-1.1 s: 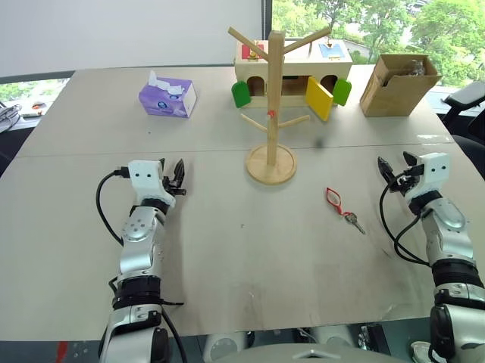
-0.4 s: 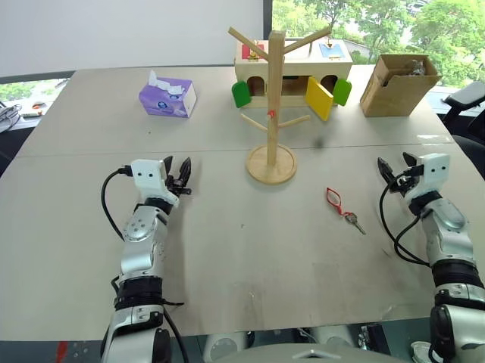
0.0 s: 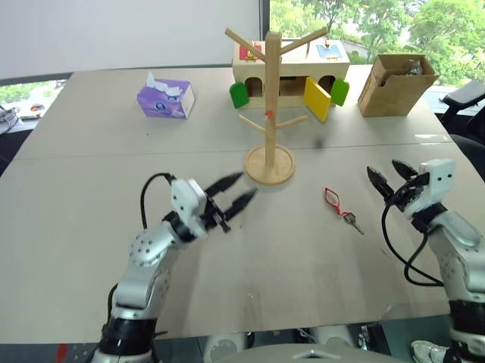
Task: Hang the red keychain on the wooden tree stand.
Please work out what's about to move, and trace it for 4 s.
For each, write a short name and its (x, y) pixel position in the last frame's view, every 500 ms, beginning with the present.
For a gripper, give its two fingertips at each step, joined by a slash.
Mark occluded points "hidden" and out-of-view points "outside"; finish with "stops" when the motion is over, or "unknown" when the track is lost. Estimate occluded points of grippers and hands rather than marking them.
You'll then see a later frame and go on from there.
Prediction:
red keychain with key: (344, 209) (344, 209) (344, 209) (343, 208) (341, 190) (335, 124) (301, 118) (277, 126) (273, 130)
left gripper: (244, 172)/(258, 188) (263, 216)/(269, 240) (265, 224)/(271, 248) (266, 224)/(272, 247) (267, 205)/(276, 227) (264, 143)/(278, 162) (236, 137)/(253, 152) (227, 139)/(245, 153) (226, 138)/(243, 152)
right gripper: (368, 166)/(392, 160) (341, 200)/(365, 192) (327, 208)/(351, 200) (329, 208)/(347, 203) (337, 188)/(343, 185) (340, 123)/(346, 118) (308, 119)/(313, 114) (283, 128)/(288, 121) (276, 135)/(287, 119)

